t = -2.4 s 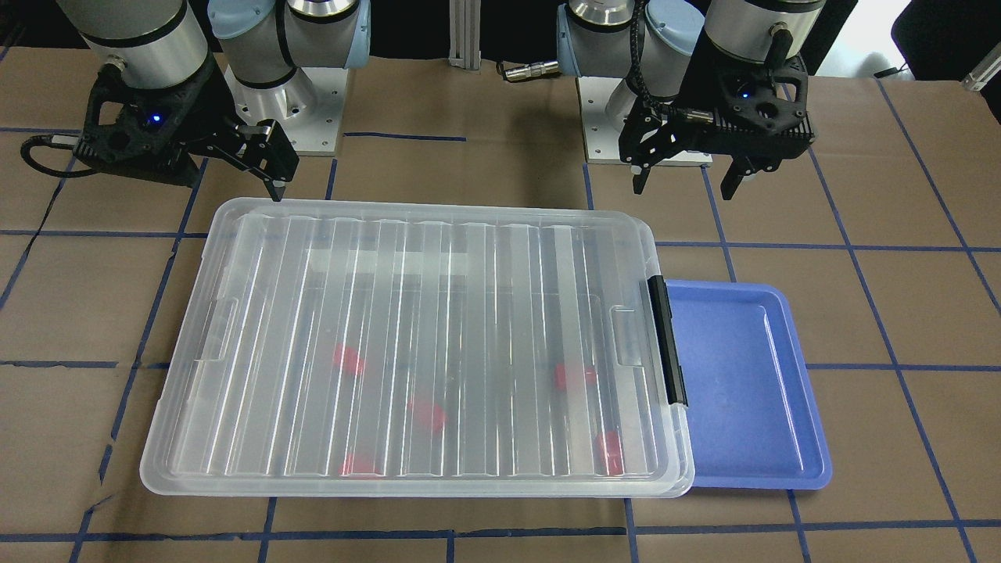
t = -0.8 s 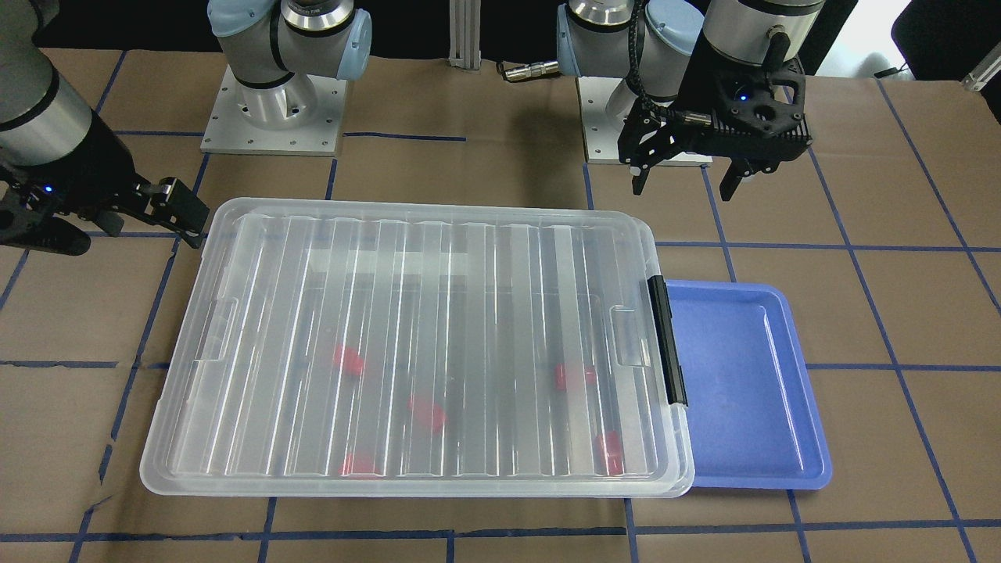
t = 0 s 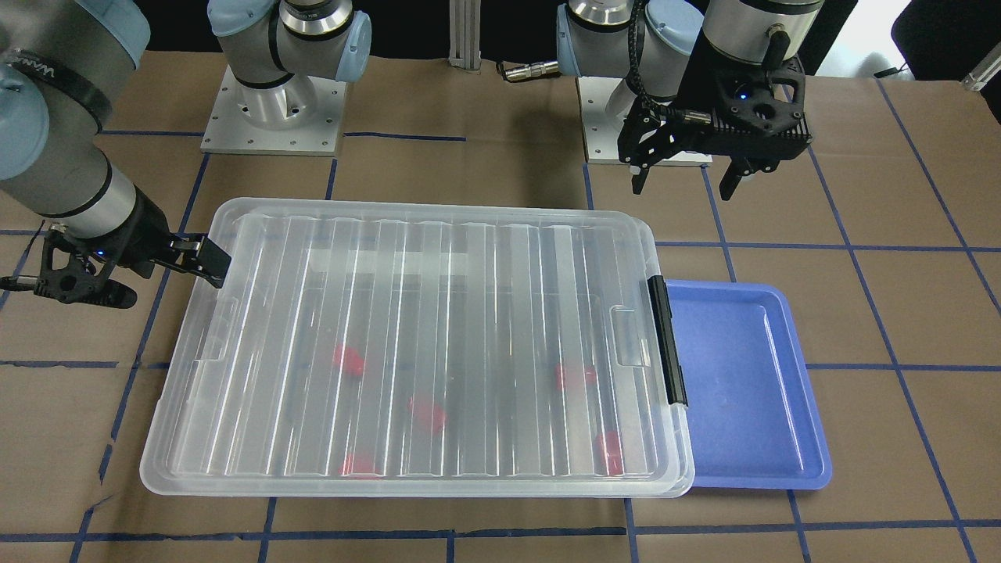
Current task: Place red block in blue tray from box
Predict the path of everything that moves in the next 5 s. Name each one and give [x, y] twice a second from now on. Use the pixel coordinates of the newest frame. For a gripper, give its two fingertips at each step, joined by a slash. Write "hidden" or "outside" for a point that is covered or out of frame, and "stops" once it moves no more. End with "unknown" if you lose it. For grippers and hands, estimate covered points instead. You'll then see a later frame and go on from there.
clear plastic box lid: [422, 344] [407, 343] [384, 342] [346, 341] [313, 336] [284, 334] [264, 333] [251, 331] [244, 329] stops
robot's left gripper: [719, 195]/[639, 189] [718, 195]/[639, 188] [718, 195]/[638, 189] [712, 205]/[634, 190] [685, 226]/[629, 181] [660, 256]/[640, 197] [637, 306]/[630, 247] [608, 357]/[604, 298] [591, 398]/[588, 341] [583, 415]/[581, 360] [580, 408]/[579, 372]
robot's right gripper: [219, 280]/[154, 271] [207, 283]/[141, 274] [182, 286]/[114, 279] [143, 292]/[73, 286] [110, 291]/[38, 285] [79, 286]/[4, 280] [64, 281]/outside [58, 274]/outside [48, 268]/outside [35, 262]/outside [17, 260]/outside

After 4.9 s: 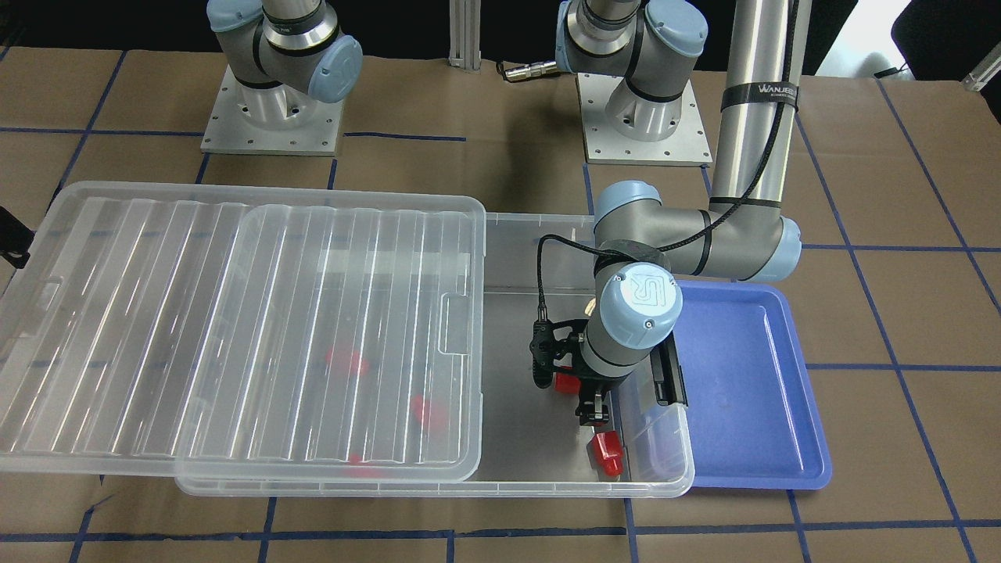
red block: [572, 382] [586, 354] [614, 337] [673, 346] [731, 355] [736, 360] [718, 361] stops
robot's left gripper: [581, 412]/[579, 367] [585, 391]/[584, 370] [627, 328]/[624, 305] [740, 328]/[734, 304] [771, 360]/[766, 337] [737, 372]/[734, 352] [727, 375]/[721, 343] [746, 340]/[733, 281] [737, 264]/[716, 198] [717, 238]/[677, 178] [722, 200]/[653, 165]
robot's right gripper: [22, 261]/outside [31, 249]/outside [150, 229]/[61, 215] [251, 219]/[167, 208] [238, 225]/[151, 217] [93, 243]/[0, 237] outside outside outside [14, 265]/outside [18, 265]/outside

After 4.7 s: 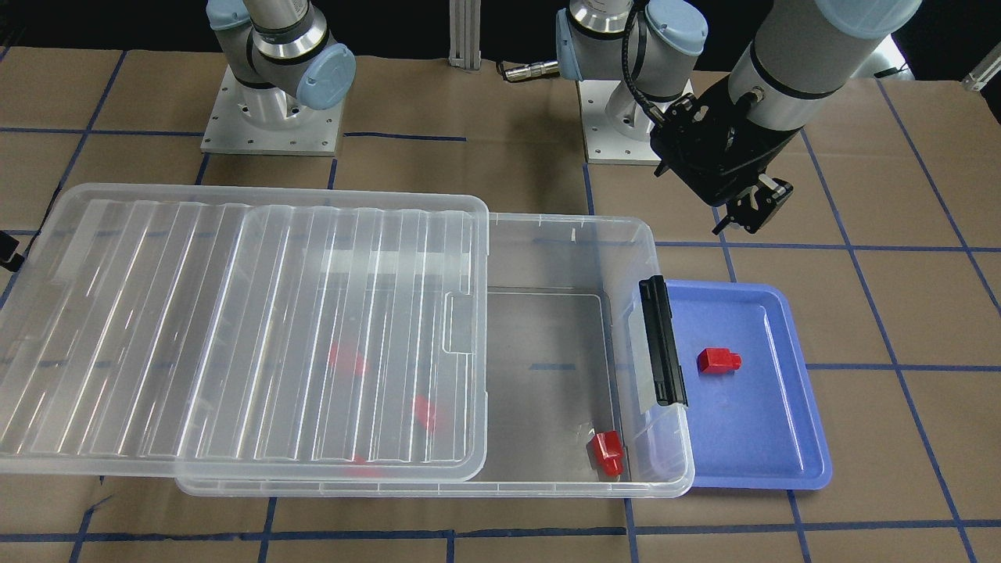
clear plastic box lid: [241, 327] [241, 327] [253, 329] [265, 330] [279, 332] [296, 328] [313, 325] [332, 327] [352, 331] [372, 335] [392, 337]
robot's left gripper: [716, 224]/[663, 173] [728, 188]/[653, 165] [734, 178]/[658, 179] [728, 182]/[656, 190] stops
robot's right gripper: [16, 265]/outside [21, 266]/outside [29, 269]/outside [41, 274]/outside [59, 275]/outside [88, 263]/[30, 246] [104, 260]/[48, 243] [125, 260]/[72, 242] [145, 265]/[91, 246] [162, 269]/[106, 251] [189, 273]/[131, 256]

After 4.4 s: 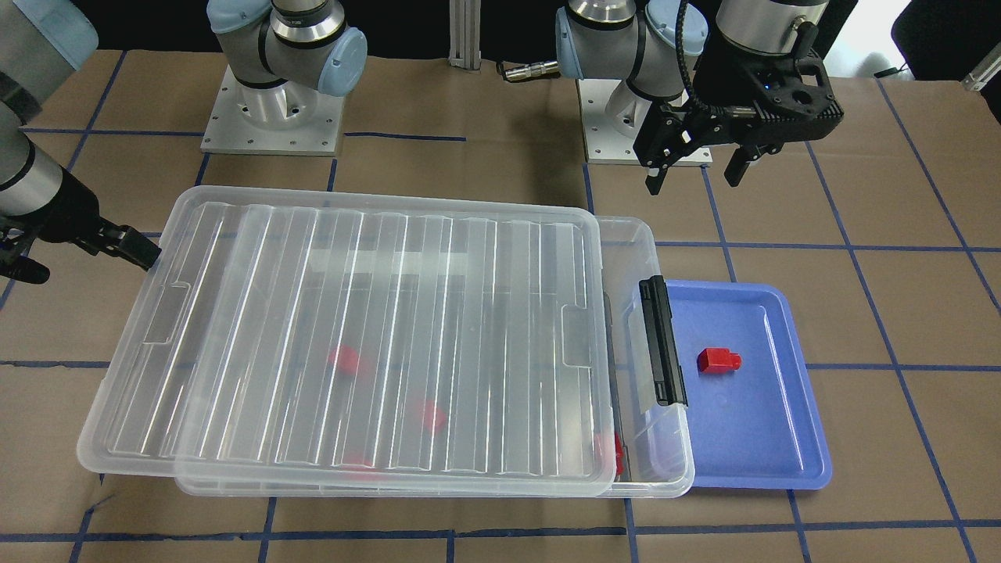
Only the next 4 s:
clear plastic box lid: [368, 335] [387, 337] [406, 339] [425, 341] stops
robot's right gripper: [157, 268]/[102, 250] [182, 272]/[126, 254] [199, 274]/[141, 258] [206, 275]/[147, 260] [169, 274]/[101, 259] [187, 230]/[104, 219] [272, 200]/[186, 196] [290, 209]/[207, 206] [290, 210]/[208, 207]

